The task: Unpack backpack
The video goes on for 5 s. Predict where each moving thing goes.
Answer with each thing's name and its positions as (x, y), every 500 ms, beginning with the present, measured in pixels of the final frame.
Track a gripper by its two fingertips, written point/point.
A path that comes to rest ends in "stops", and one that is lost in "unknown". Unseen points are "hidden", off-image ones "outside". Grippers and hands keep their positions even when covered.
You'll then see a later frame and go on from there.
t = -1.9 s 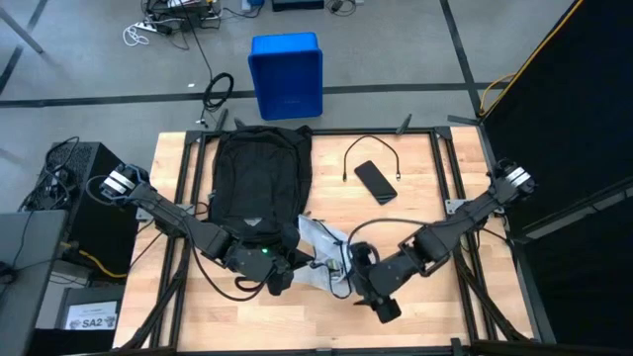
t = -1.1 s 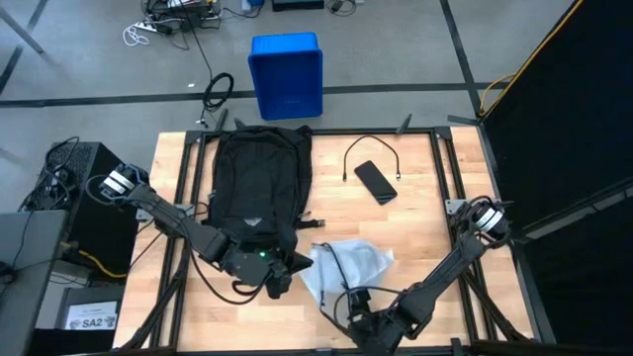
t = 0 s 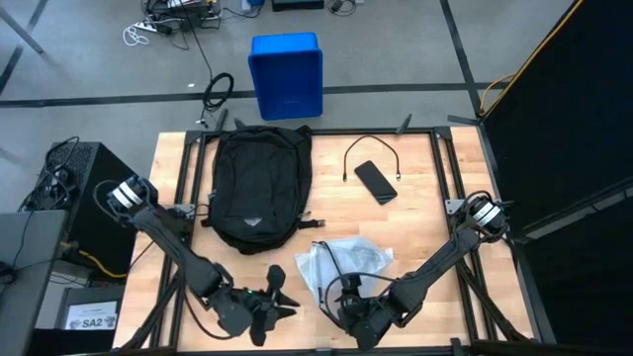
translucent zippered mesh pouch: (343, 273) (343, 273) (343, 273) (343, 273) (343, 273) (343, 273) (342, 274) (342, 273) (336, 277) (331, 283) (331, 284)
robot's left gripper: (300, 305)/(298, 310) (306, 292)/(304, 306) (317, 290)/(315, 309) (326, 289)/(326, 308) (328, 294)/(328, 294) (326, 296)/(326, 296) (326, 296)/(326, 296) (325, 296)/(325, 296) (312, 295)/(312, 295) stops
robot's right gripper: (341, 321)/(336, 303) (341, 322)/(336, 303) (340, 322)/(335, 302) (339, 320)/(335, 301) (340, 320)/(335, 301) (353, 300)/(351, 281) (351, 287)/(350, 273) (355, 280)/(355, 280) (366, 283)/(366, 283) (354, 303)/(353, 292) (331, 296)/(329, 267)

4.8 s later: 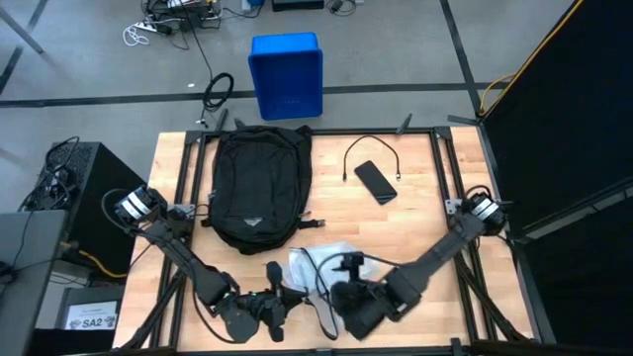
translucent zippered mesh pouch: (331, 283) (331, 285) (330, 284) (330, 286) (327, 295) (326, 297) (326, 297) (327, 296) (327, 295) (325, 289) (323, 283)
robot's left gripper: (308, 295)/(308, 295) (308, 296)/(308, 296) (308, 296)/(308, 296) (297, 294)/(297, 294) (278, 288)/(278, 288) (265, 307)/(265, 307) (268, 318)/(268, 318) (270, 317)/(270, 317) (272, 319)/(272, 319) (294, 333)/(294, 335) (317, 305)/(317, 318)
robot's right gripper: (334, 299)/(333, 272) (335, 296)/(332, 275) (341, 288)/(341, 287) (348, 286)/(348, 286) (354, 282)/(354, 282) (352, 313)/(351, 305) (340, 336)/(338, 312) (344, 327)/(342, 306) (341, 314)/(341, 313) (335, 304)/(335, 304) (333, 304)/(333, 304)

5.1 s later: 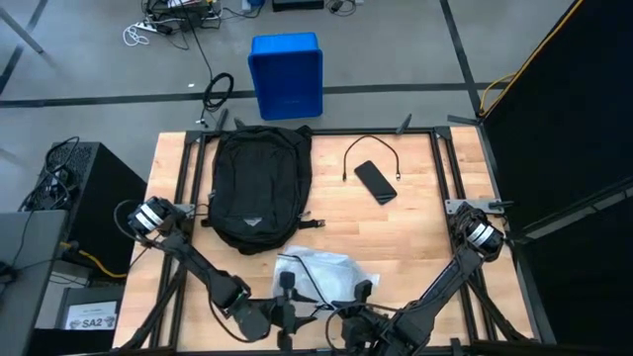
translucent zippered mesh pouch: (322, 283) (322, 282) (322, 284) (322, 285) (320, 289) (318, 294) (318, 295) (318, 295) (322, 292) stops
robot's left gripper: (319, 303)/(318, 316) (324, 297)/(324, 308) (320, 301)/(320, 301) (310, 300)/(310, 300) (311, 303)/(311, 303) (302, 331)/(302, 331) (281, 348)/(281, 348) outside (286, 340)/(286, 340) (289, 324)/(289, 324) (296, 333)/(296, 333)
robot's right gripper: (332, 303)/(332, 303) (329, 304)/(329, 304) (336, 314)/(336, 314) (340, 315)/(340, 315) (328, 321)/(328, 305) (333, 328)/(334, 309) (332, 324)/(332, 308) (330, 321)/(330, 306) stops

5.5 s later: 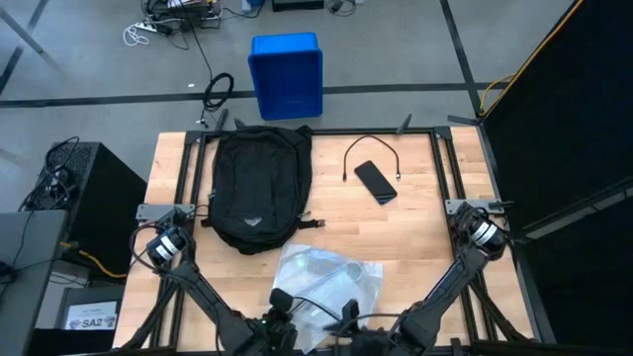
robot's left gripper: (292, 315)/(292, 315) (286, 330)/(286, 330) (263, 313)/(263, 313) (253, 315)/(253, 315) (266, 309)/(265, 311) (272, 294)/(270, 309) (282, 289)/(280, 306) (284, 277)/(283, 292) (281, 270)/(281, 285) (296, 281)/(294, 295) (301, 287)/(301, 287)
robot's right gripper: (326, 343)/(323, 328) (315, 345)/(311, 334) (310, 341)/(308, 334) (302, 344)/(300, 337) (302, 341)/(300, 335) (310, 321)/(308, 317) (310, 314)/(309, 310) (312, 302)/(311, 298) (312, 303)/(311, 299) (311, 304)/(310, 300) (312, 310)/(311, 306)

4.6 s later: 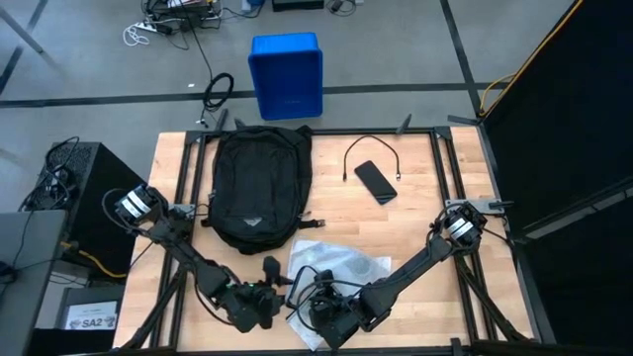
translucent zippered mesh pouch: (333, 288) (334, 288) (330, 274) (326, 267) (325, 265) (325, 265) (325, 252) (326, 241) stops
robot's left gripper: (297, 283)/(295, 295) (301, 286)/(301, 286) (305, 293)/(305, 293) (304, 296)/(304, 296) (302, 295)/(302, 295) (302, 295)/(302, 295) (301, 298)/(301, 298) (301, 299)/(301, 299) (301, 300)/(301, 300) (300, 303)/(300, 303) (298, 307)/(298, 307)
robot's right gripper: (311, 304)/(310, 300) (315, 321)/(313, 317) (321, 282)/(321, 282) (326, 261)/(326, 261) (341, 320)/(340, 320) (346, 319)/(346, 319) (326, 286)/(326, 286) (328, 289)/(328, 289) (345, 300)/(345, 295) (381, 247)/(382, 243) (397, 241)/(399, 237)

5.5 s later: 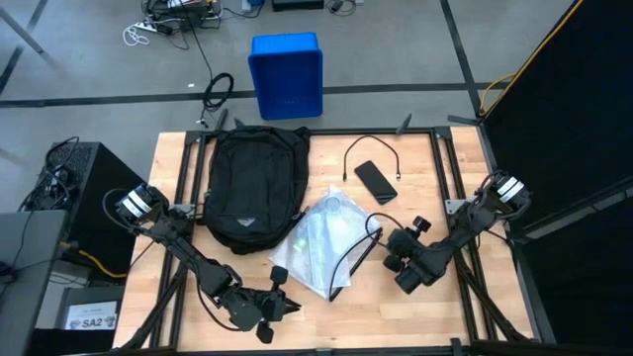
translucent zippered mesh pouch: (326, 242) (326, 242) (308, 264) (308, 264) (308, 262) (308, 262) (308, 262) (308, 261) (304, 270) (301, 280) (301, 280)
robot's left gripper: (301, 307)/(301, 307) (302, 307)/(302, 307) (298, 314)/(298, 314) (312, 310)/(312, 311) (336, 272)/(337, 285) (331, 260)/(334, 274) (336, 264)/(338, 276) (336, 272)/(336, 272) (320, 295)/(320, 295) stops
robot's right gripper: (393, 234)/(395, 230) (372, 227)/(373, 223) (342, 266)/(343, 261) (339, 263)/(340, 259) (337, 262)/(338, 258) (338, 262)/(338, 258) (337, 262)/(338, 258) (338, 263)/(338, 259) (344, 278)/(344, 273) (329, 299)/(328, 286) (324, 294)/(324, 279)

